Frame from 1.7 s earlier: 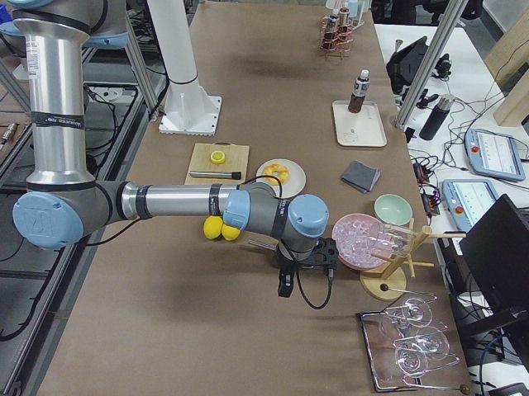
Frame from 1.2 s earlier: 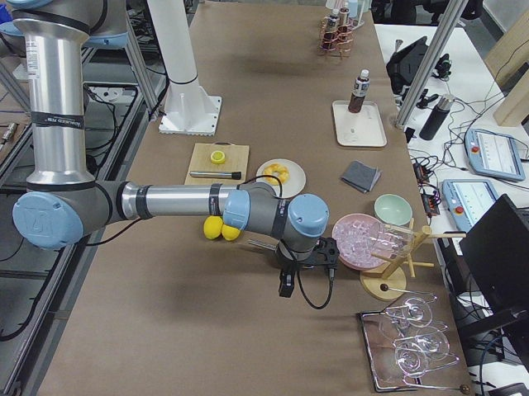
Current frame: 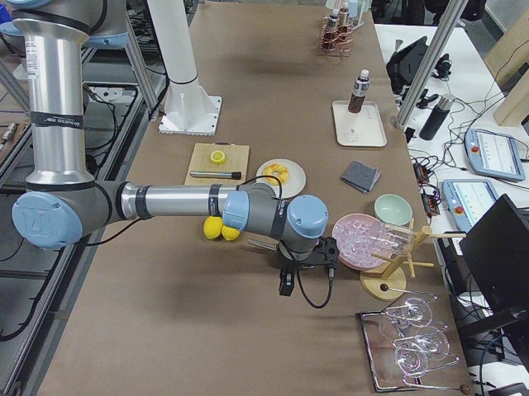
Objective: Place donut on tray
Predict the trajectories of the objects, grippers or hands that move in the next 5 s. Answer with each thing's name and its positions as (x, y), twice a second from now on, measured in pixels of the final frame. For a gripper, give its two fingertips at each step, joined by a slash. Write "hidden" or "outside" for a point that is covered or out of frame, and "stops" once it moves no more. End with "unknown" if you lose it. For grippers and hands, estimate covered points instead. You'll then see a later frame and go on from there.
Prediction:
black robot gripper: (284, 295)/(287, 291) (287, 292)/(289, 288) (292, 268)/(294, 263) (297, 241)/(299, 237) (295, 228)/(297, 224) (291, 219)/(293, 215) (288, 212)/(290, 208) (287, 208)/(288, 203) (286, 207)/(287, 202) (286, 205)/(286, 200) (285, 202)/(286, 198)

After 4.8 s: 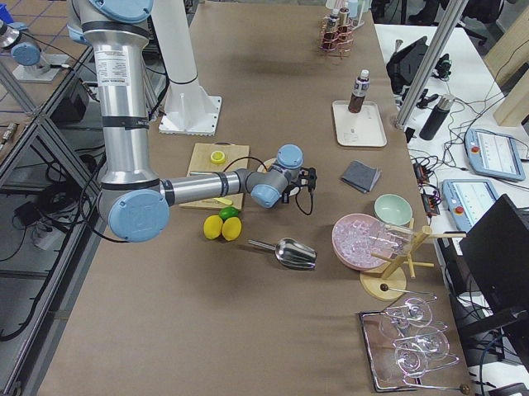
white round plate: (281, 177) (281, 176) (281, 174) (299, 159) (321, 142) (341, 127) (357, 125) (362, 124) stops
yellow glazed donut: (275, 174) hidden hidden hidden hidden hidden (362, 123) (366, 122) stops
black robot gripper: (285, 203)/(286, 199) (285, 201)/(286, 198) (284, 200)/(285, 197) (300, 184)/(301, 181) (318, 166)/(320, 163) (336, 150)/(338, 146) (352, 142)/(353, 138) (357, 138)/(358, 135) (358, 138)/(359, 135) (357, 140)/(359, 136) (357, 142)/(359, 138)

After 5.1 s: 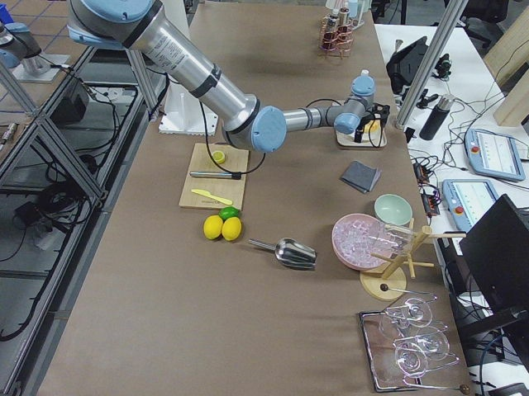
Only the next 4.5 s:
black robot gripper: (357, 143)/(359, 139) (355, 144)/(357, 140) (344, 158)/(346, 154) (328, 181)/(330, 177) (294, 237)/(296, 232) (290, 255)/(293, 251) (287, 272)/(291, 269) (286, 288)/(290, 284) (287, 298)/(290, 294) (288, 304)/(291, 300)

